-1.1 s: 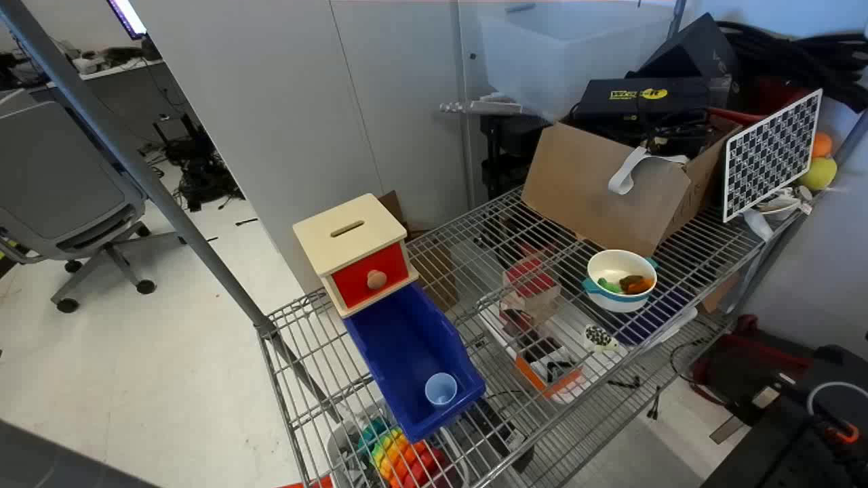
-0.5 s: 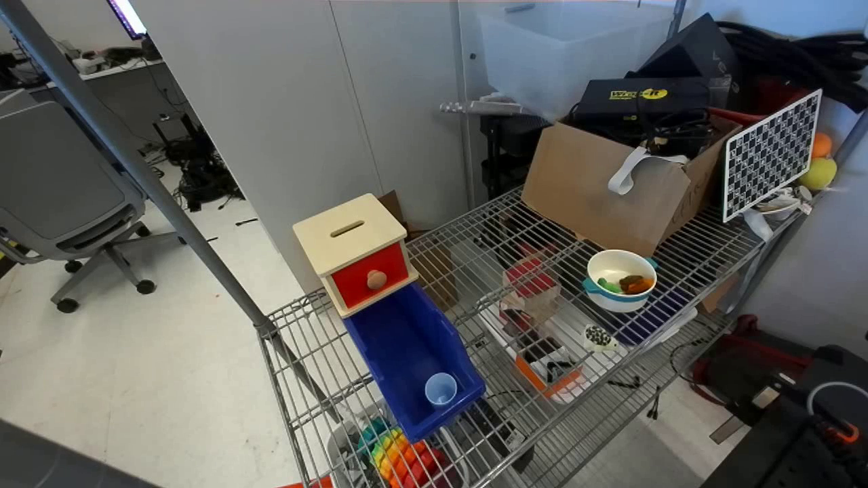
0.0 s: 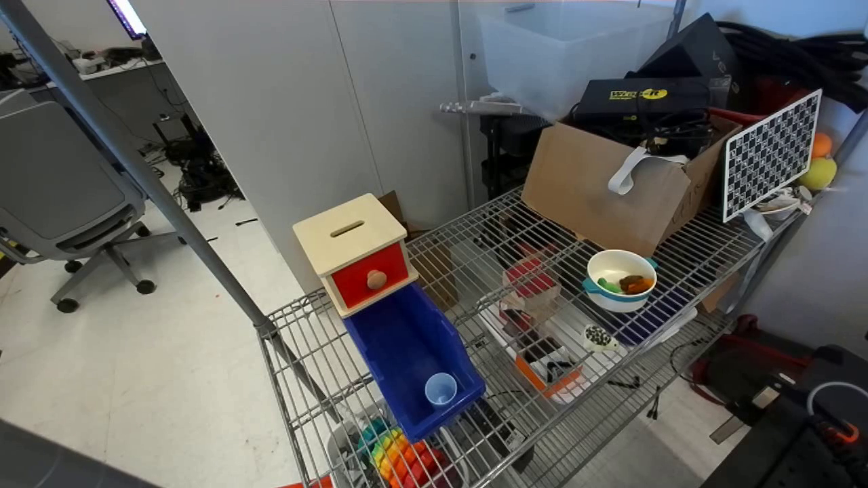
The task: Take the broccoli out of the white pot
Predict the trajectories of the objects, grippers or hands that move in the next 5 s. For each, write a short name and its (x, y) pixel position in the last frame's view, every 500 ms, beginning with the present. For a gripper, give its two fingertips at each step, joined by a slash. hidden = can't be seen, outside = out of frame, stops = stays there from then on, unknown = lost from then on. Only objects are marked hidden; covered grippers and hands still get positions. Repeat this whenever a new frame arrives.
gripper: outside outside (849, 267)/(815, 323) (702, 226)/(662, 262) (642, 212)/(601, 233) (622, 232)/(581, 245) (619, 246)/(579, 255) (624, 253)/(585, 260) (632, 255)/(592, 262) (643, 257)/(602, 265) (645, 259)/(607, 266)

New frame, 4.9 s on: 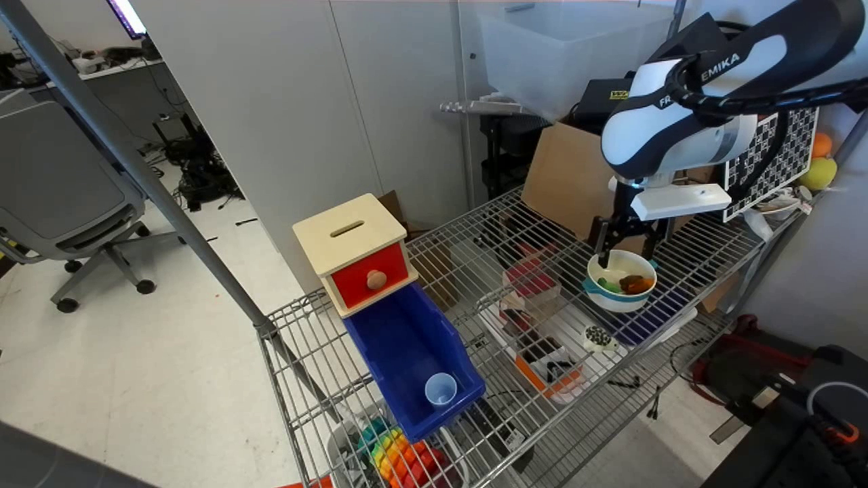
green toy broccoli: (613, 287) (613, 287) (613, 288) (615, 288) (621, 285) (626, 282) (622, 254) (573, 250) (532, 265) (525, 282) (517, 299)
gripper: (645, 258)/(605, 265) (637, 264)/(614, 268) (622, 273)/(609, 276) (627, 278)/(600, 287) (621, 286)/(617, 287) (624, 269)/(623, 269) (643, 237)/(643, 237) (567, 228)/(567, 228) (519, 258)/(518, 258) (515, 290)/(510, 292) (522, 283)/(496, 290)

